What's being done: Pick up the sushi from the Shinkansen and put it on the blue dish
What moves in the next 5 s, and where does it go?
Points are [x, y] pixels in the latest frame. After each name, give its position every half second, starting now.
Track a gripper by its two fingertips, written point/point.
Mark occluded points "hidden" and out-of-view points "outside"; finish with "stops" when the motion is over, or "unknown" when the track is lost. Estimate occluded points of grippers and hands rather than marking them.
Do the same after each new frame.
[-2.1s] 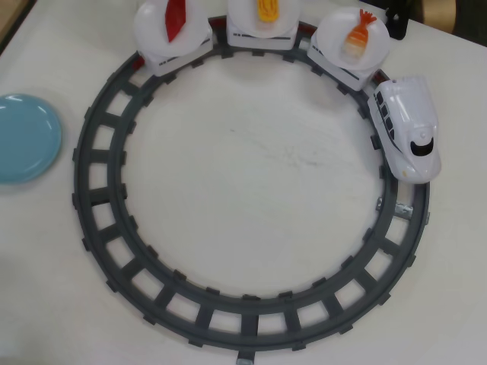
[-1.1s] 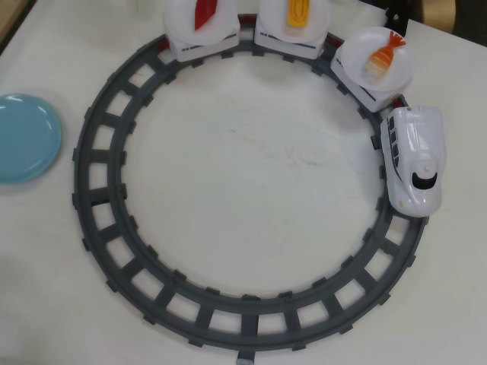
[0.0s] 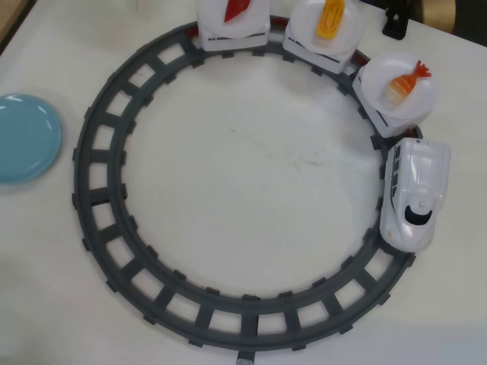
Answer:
orange shrimp sushi: [404, 85] [412, 99] [419, 114] [424, 130] [427, 146] [428, 162] [428, 178] [426, 194] [421, 209] [415, 225] [407, 240]
yellow egg sushi: [330, 20] [345, 27] [358, 35] [370, 45] [383, 55] [393, 66] [403, 80] [410, 93] [416, 108] [423, 123] [426, 138]
red tuna sushi: [238, 4] [253, 4] [270, 5] [286, 6] [303, 8] [320, 13] [335, 19] [348, 26] [360, 35] [373, 45] [384, 56]
white toy Shinkansen locomotive: [415, 194] [412, 209] [407, 224] [401, 238] [393, 252] [383, 266] [371, 278] [358, 289] [343, 298] [328, 308] [312, 313]
white train car with round plate: [396, 94] [404, 106] [411, 121] [416, 135] [420, 150] [422, 165] [421, 181] [419, 196] [414, 211] [410, 226] [402, 241]
white train car with round plate: [324, 33] [338, 40] [350, 48] [363, 57] [374, 67] [385, 79] [394, 91] [402, 104] [408, 118] [414, 132] [418, 146]
white train car with round plate: [234, 14] [249, 14] [264, 15] [279, 17] [294, 21] [310, 26] [324, 32] [337, 39] [349, 47] [361, 55] [372, 66]
white robot gripper: outside outside outside outside outside [75, 255]/[66, 271] [108, 265]/[99, 285] [169, 307]/[152, 322] [208, 306]/[189, 321] [247, 304]/[227, 321] [256, 307]/[234, 323]

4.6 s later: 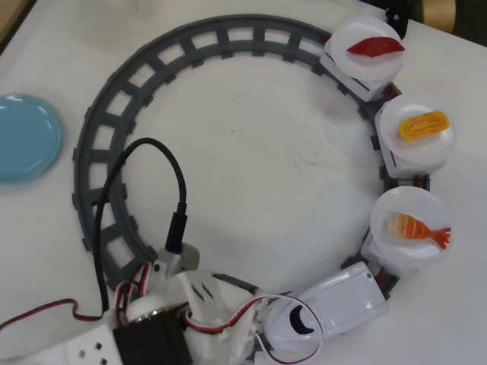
orange shrimp sushi: [414, 228] [405, 243] [396, 257] [384, 271] [371, 284] [357, 295] [340, 304] [321, 312] [303, 318] [285, 323] [269, 327]
yellow egg sushi: [424, 125] [426, 141] [429, 157] [428, 174] [426, 191] [422, 207] [416, 222] [408, 238] [399, 253] [388, 267] [377, 277]
red tuna sushi: [375, 46] [386, 58] [397, 70] [407, 84] [415, 99] [421, 114] [425, 130] [428, 147] [430, 164] [430, 181] [428, 195]
white toy Shinkansen locomotive: [325, 310] [309, 314] [292, 318] [274, 320] [255, 320] [237, 318] [219, 315] [199, 309] [179, 303] [161, 294] [148, 286]
white train car with round plate: [409, 229] [400, 243] [392, 258] [381, 271] [368, 284] [355, 293] [340, 302] [322, 310] [304, 316] [285, 319] [270, 321]
white train car with round plate: [415, 135] [418, 149] [421, 164] [422, 180] [420, 195] [415, 211] [410, 226] [403, 241] [394, 255] [383, 269] [373, 279]
white train car with round plate: [364, 57] [374, 68] [385, 79] [395, 92] [403, 106] [410, 120] [416, 133] [420, 148] [422, 164] [422, 179] [421, 191]
white robot gripper: [255, 304]/[234, 321] [257, 308]/[233, 324] [258, 311]/[232, 326] [258, 302]/[227, 322] [251, 294]/[220, 317] [252, 291]/[221, 316] [257, 290]/[226, 315] [260, 290]/[229, 314] [269, 294]/[238, 316] [278, 305]/[250, 320] [274, 314]/[251, 323]

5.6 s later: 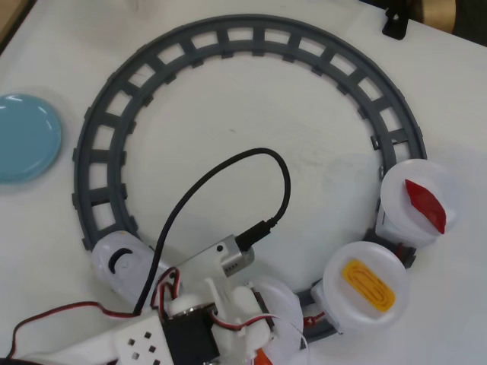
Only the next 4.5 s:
orange shrimp sushi: [255, 333] [216, 228] [78, 154] [38, 154] [16, 135] [11, 124] [23, 126] stops
yellow egg sushi: [368, 285] [354, 295] [337, 305] [320, 312] [300, 316] [280, 320] [261, 321] [241, 319] [221, 314] [202, 310]
red tuna sushi: [426, 206] [421, 222] [414, 238] [406, 253] [394, 267] [381, 280] [367, 292] [351, 301] [333, 310] [314, 318]
white toy Shinkansen locomotive: [139, 278] [130, 268] [123, 254] [113, 240] [107, 224] [101, 208] [97, 193] [95, 177] [94, 161] [93, 145]
white train car with round plate: [257, 322] [237, 320] [218, 317] [201, 312] [184, 305] [168, 297] [152, 287] [139, 275] [127, 261] [115, 247]
white train car with round plate: [364, 287] [350, 297] [334, 306] [317, 312] [298, 317] [280, 320] [261, 321] [242, 319] [223, 316] [204, 312]
white train car with round plate: [419, 202] [414, 217] [408, 233] [399, 248] [388, 261] [377, 274] [366, 285] [352, 295] [335, 303] [318, 311]
white robot gripper: [261, 318]/[242, 326] [215, 214]/[202, 230] [66, 143]/[60, 161] [28, 143]/[26, 163] outside outside [16, 113]/[11, 136] [11, 111]/[7, 138] outside outside

